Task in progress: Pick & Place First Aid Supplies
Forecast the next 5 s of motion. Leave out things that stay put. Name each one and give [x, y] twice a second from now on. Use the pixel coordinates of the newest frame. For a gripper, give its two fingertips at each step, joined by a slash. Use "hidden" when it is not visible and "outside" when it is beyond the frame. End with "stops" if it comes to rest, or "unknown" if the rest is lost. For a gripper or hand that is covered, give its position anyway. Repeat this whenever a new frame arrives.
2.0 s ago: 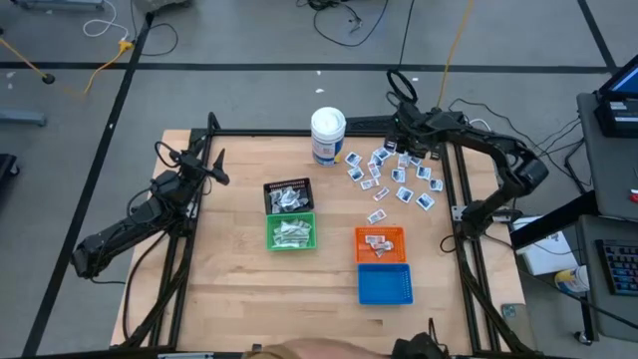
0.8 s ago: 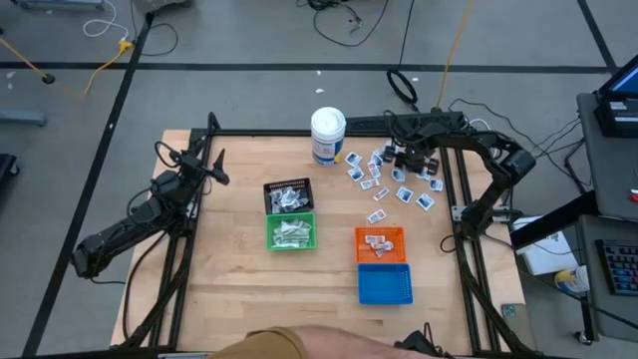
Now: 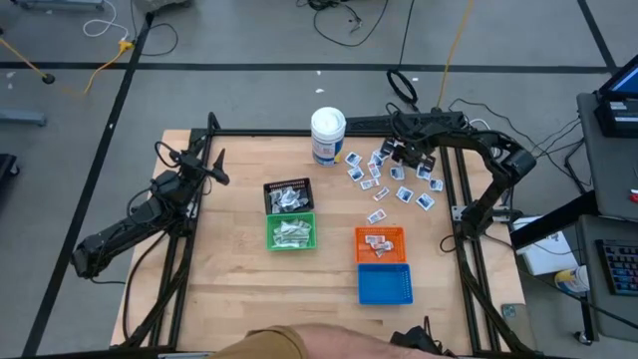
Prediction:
small white and red packet: [403, 161] [402, 162] [402, 163] [401, 161] [401, 157] [396, 170] [387, 203] [382, 235] [377, 243] [376, 248] [375, 248]
robot's right gripper: [397, 160]/[402, 162] [398, 159]/[401, 160] [398, 162]/[400, 163] [399, 162]/[399, 162] [401, 159]/[401, 159] [410, 171]/[410, 171] [395, 204]/[395, 204] [396, 239]/[396, 239] [387, 240]/[387, 240] [385, 242]/[386, 232] [380, 218]/[390, 212]

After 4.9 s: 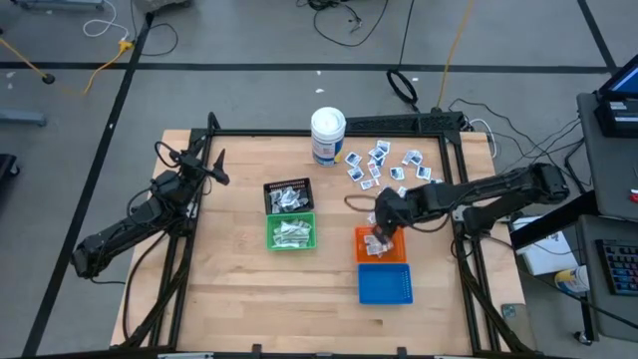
small white and red packet: [408, 158] [408, 158] [408, 158] [408, 158] hidden hidden hidden hidden [382, 185] [378, 230] [374, 249]
robot's right gripper: [380, 224]/[389, 215] [383, 191]/[395, 190] [405, 155]/[417, 158] [407, 148]/[418, 153] [398, 156]/[408, 161] [401, 159]/[407, 161] [401, 152]/[401, 152] [400, 159]/[400, 159] [388, 186]/[388, 186] [386, 228]/[386, 228] [385, 241]/[385, 241]

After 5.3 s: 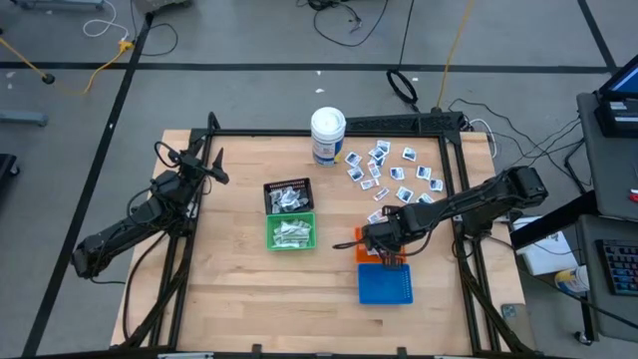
small white and red packet: [381, 193] [381, 193] [381, 193] hidden hidden [381, 193] [381, 193] [379, 191] [378, 180] [379, 190] [379, 221]
robot's right gripper: [383, 242]/[383, 241] [384, 247]/[383, 235] [385, 236]/[382, 216] [385, 212]/[382, 194] [389, 186]/[387, 168] [385, 190]/[383, 174] [383, 192]/[381, 182] [379, 188]/[379, 187] [382, 178]/[382, 177] [390, 184]/[390, 184] [385, 224]/[385, 224]

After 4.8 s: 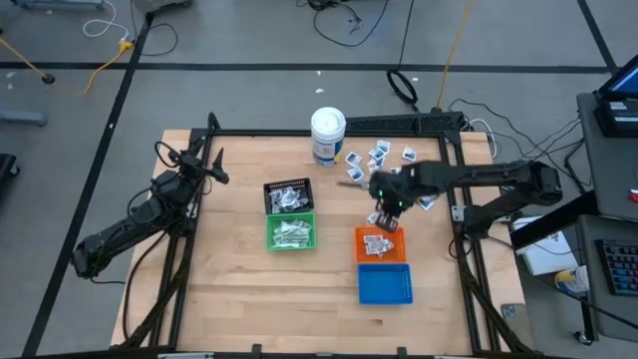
small white and red packet: [380, 207] [377, 242] [374, 249] stops
robot's right gripper: [385, 208]/[385, 208] [385, 234]/[385, 234] [384, 243]/[384, 242] [382, 248]/[386, 236] [374, 236]/[383, 226] [371, 204]/[383, 196] [370, 169]/[382, 164] [369, 167]/[381, 163] [369, 172]/[381, 169] [374, 171]/[374, 171] [380, 167]/[380, 167]

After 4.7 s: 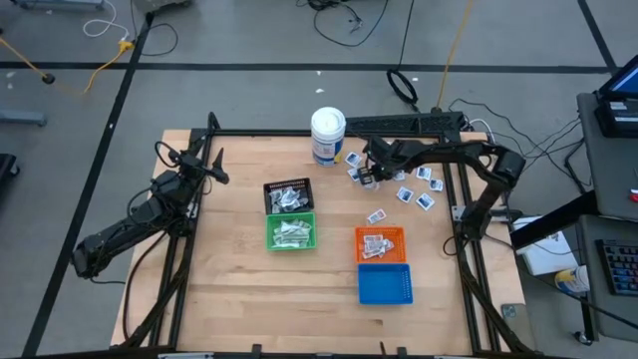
small white and red packet: hidden hidden [383, 173] [379, 219] [377, 246] [374, 247] stops
robot's right gripper: [375, 173]/[375, 173] [388, 169]/[388, 169] [392, 178]/[392, 178] [383, 218]/[383, 218] [385, 239]/[385, 239] [381, 243]/[381, 242] [380, 250]/[383, 239] [376, 243]/[384, 230] [369, 208]/[381, 202] [373, 178]/[387, 180] [369, 169]/[383, 172]

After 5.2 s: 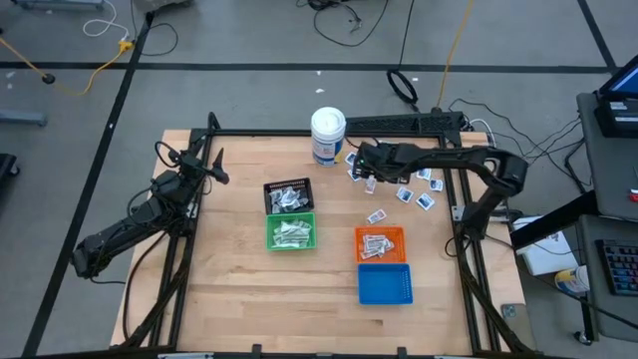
small white and red packet: [371, 184] [371, 184] hidden hidden hidden [372, 212] [374, 241] [374, 254] stops
robot's right gripper: [367, 171]/[381, 174] [366, 183]/[380, 185] [369, 186]/[377, 186] [370, 190]/[370, 190] [369, 196]/[369, 196] [377, 210]/[377, 210] [379, 239]/[379, 239] [378, 246]/[378, 246] [379, 250]/[378, 241] [382, 240]/[380, 225] [382, 214]/[381, 201]

